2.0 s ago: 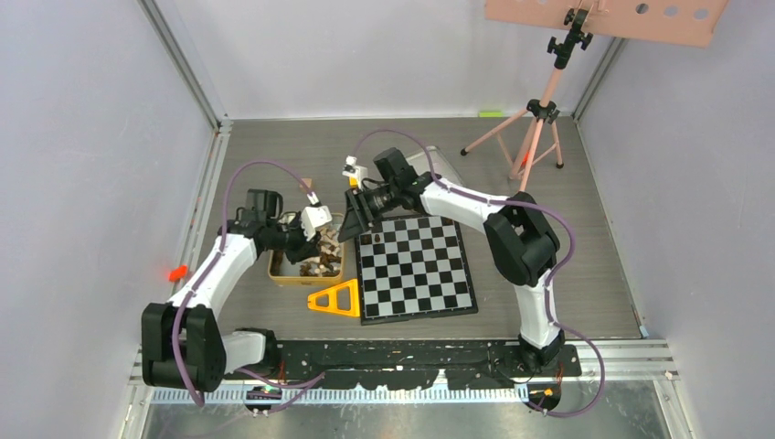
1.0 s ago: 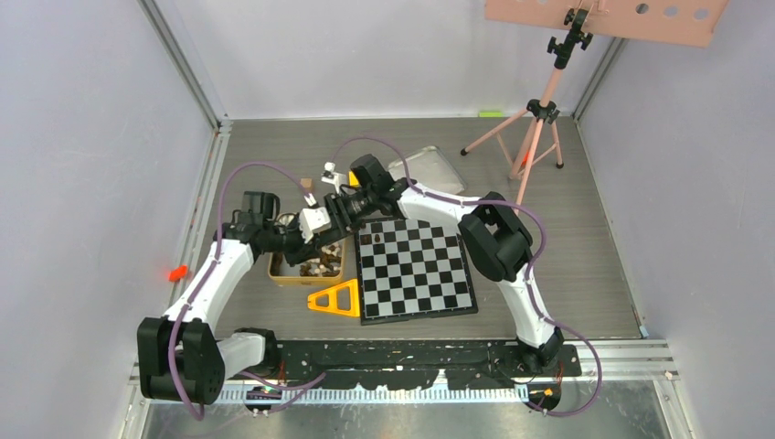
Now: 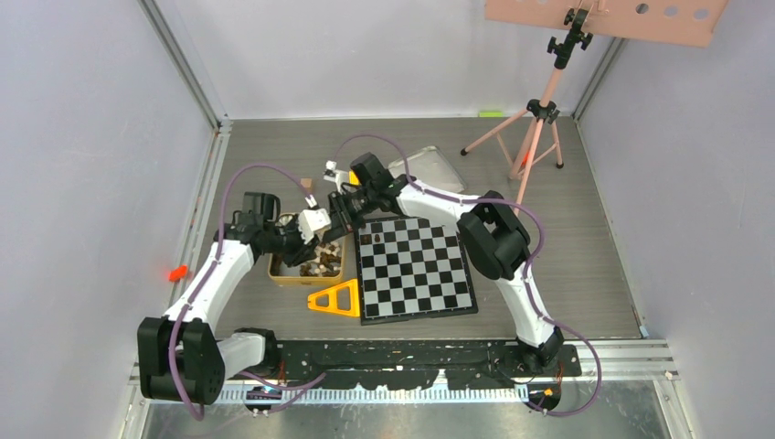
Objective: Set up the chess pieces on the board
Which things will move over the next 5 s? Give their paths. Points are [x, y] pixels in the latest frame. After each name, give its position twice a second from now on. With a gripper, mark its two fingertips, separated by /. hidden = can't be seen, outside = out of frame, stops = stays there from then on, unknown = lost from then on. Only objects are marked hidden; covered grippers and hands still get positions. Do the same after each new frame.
dark brown chess pawn: [325, 257] [325, 253] [325, 247] [325, 239] [326, 231] [339, 218] [337, 217] [337, 217] [349, 212] [374, 222] hidden
robot's left gripper: [312, 247]/[316, 256] [311, 243]/[318, 255] [313, 227]/[325, 242] [320, 223]/[326, 230] [319, 231]/[319, 232] [320, 223]/[333, 244] [332, 218]/[341, 230] [338, 224]/[341, 227] [329, 230]/[331, 234] [302, 242]/[306, 245] [297, 241]/[301, 244]
robot's right gripper: [325, 240]/[327, 240] [334, 218]/[336, 218] [329, 215]/[331, 215] [329, 219]/[331, 219] [337, 217]/[339, 217] [342, 214]/[344, 214] [339, 214]/[341, 214] [339, 215]/[341, 215] [351, 208]/[353, 208] [391, 229]/[394, 227] [398, 235]/[400, 232]

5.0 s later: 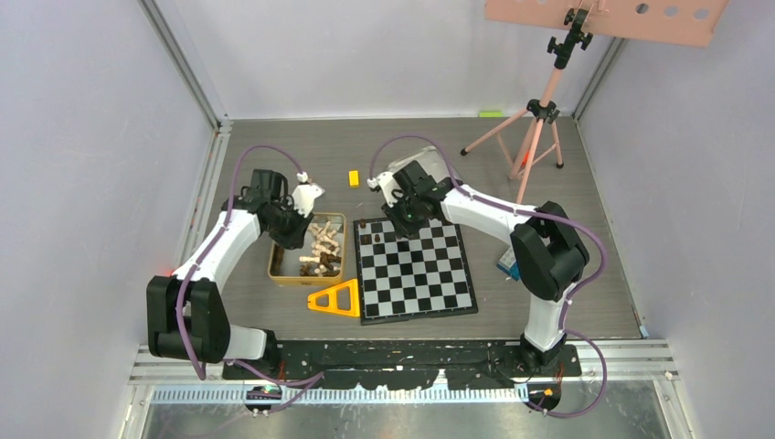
robot's left gripper: [297, 241]/[301, 244] [297, 241]/[301, 244] [297, 241]/[301, 245] [297, 242]/[301, 245] [298, 243]/[302, 246] [300, 246]/[306, 250] [311, 243]/[320, 250] [325, 255]/[332, 261] [323, 254]/[331, 261] stops
robot's right gripper: [398, 235]/[400, 232] [391, 238]/[393, 235] [388, 236]/[390, 233] [389, 236]/[391, 233] [385, 239]/[394, 226] [385, 227]/[395, 212] [398, 234]/[408, 219] [408, 228]/[419, 214] stops

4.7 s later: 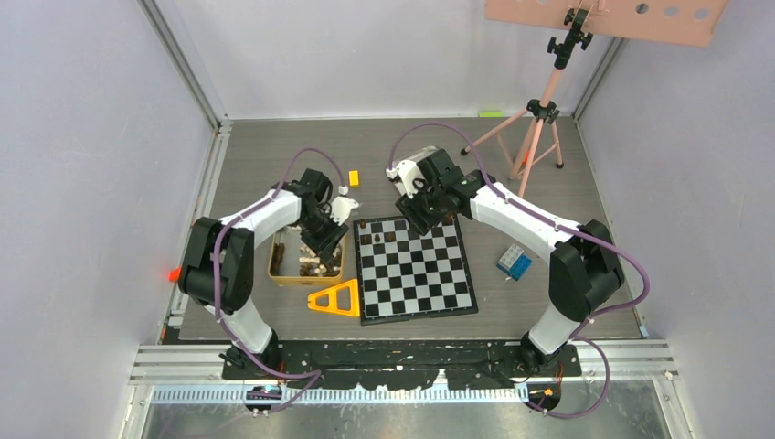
dark brown chess piece: [325, 263] [321, 261] [318, 259] [314, 257] [314, 257] [317, 259] [318, 254] [318, 251] [317, 250] [319, 248] [325, 239]
robot's left gripper: [321, 253]/[328, 260] [320, 249]/[326, 256] [317, 250]/[322, 257] [315, 255]/[319, 259] [308, 244]/[312, 247] [313, 252]/[316, 256] stops
robot's right gripper: [412, 230]/[422, 217] [412, 230]/[422, 217] [412, 230]/[423, 217] [412, 230]/[423, 217] [397, 225]/[406, 213] [350, 221]/[360, 215] [325, 236]/[334, 234] [319, 241]/[325, 240] [317, 247]/[321, 246] [320, 243]/[321, 243] [330, 233]/[331, 233]

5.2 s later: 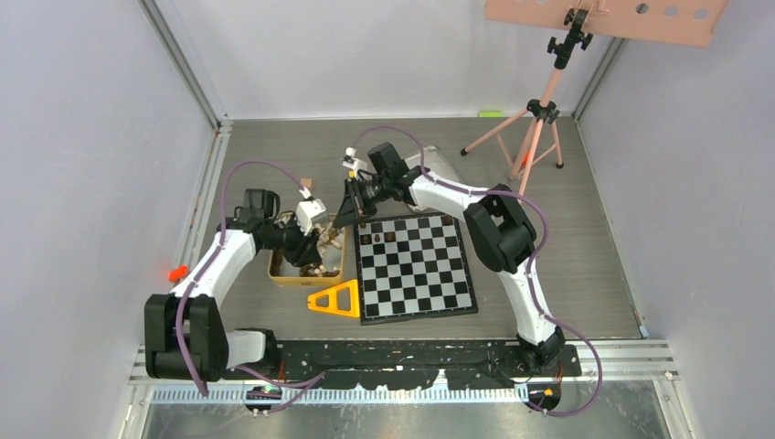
dark brown chess piece: [331, 229] [329, 229] [327, 224] [335, 217] [355, 208] [374, 215] [390, 221] stops
robot's left gripper: [315, 250]/[321, 259] [317, 239]/[326, 250] [323, 237]/[330, 245] [326, 240]/[327, 241] [319, 242]/[320, 243] [315, 245]/[316, 247] stops
robot's right gripper: [335, 227]/[336, 227] [333, 227]/[335, 227] [330, 222]/[332, 222] [332, 220]/[333, 220] [368, 193]/[370, 193] [393, 212]/[394, 210] [387, 219]/[388, 217] [384, 222]/[385, 220] [384, 222]/[385, 220] [383, 224]/[387, 220] [381, 226]/[390, 215]

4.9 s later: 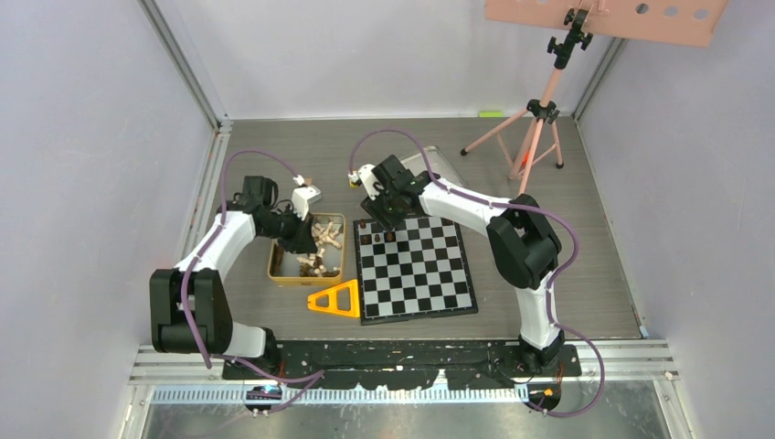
dark brown chess piece: [317, 252] [318, 249] [326, 244] [330, 241] [328, 234] [327, 234] [331, 228] [341, 211] [340, 200] [345, 194] [345, 194]
robot's left gripper: [314, 247]/[316, 249] [317, 242]/[318, 244] [325, 236]/[327, 239] [331, 237]/[333, 240] [330, 235]/[332, 239] [326, 234]/[329, 239] [322, 231]/[330, 242] [326, 216]/[334, 228] [337, 195]/[343, 208] [341, 192]/[344, 198] [343, 193]/[345, 198]
robot's right gripper: [381, 227]/[390, 216] [368, 196]/[380, 186] [348, 211]/[358, 207] [331, 222]/[339, 221] [327, 230]/[332, 230] [325, 231]/[327, 231] [333, 224]/[335, 225] [346, 207]/[348, 209] [347, 194]/[349, 196] stops

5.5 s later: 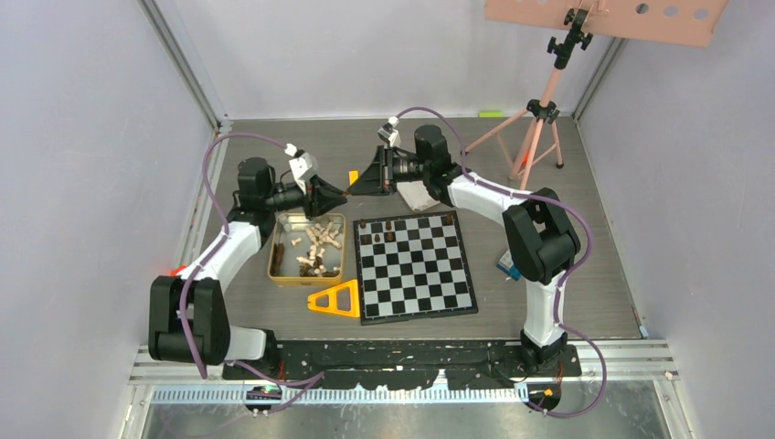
dark brown chess piece: [345, 194] [346, 192] [346, 182] [350, 175] [350, 175] [351, 176] [371, 189] hidden hidden hidden hidden
robot's left gripper: [345, 194]/[347, 199] [344, 189]/[348, 197] [343, 178]/[349, 189] [345, 175]/[349, 185] [348, 173]/[351, 181] [349, 175]/[350, 178] [363, 187]/[364, 190] [399, 208]/[400, 211] [409, 232]/[409, 235] [401, 233]/[400, 236] [401, 230]/[401, 233]
robot's right gripper: [349, 191]/[350, 193] [349, 191]/[350, 192] [352, 181]/[353, 183] [354, 175]/[355, 177] [354, 174]/[355, 177] [355, 174]/[355, 177] [393, 160]/[398, 166] [494, 155]/[501, 159] [507, 177]/[514, 180] stops

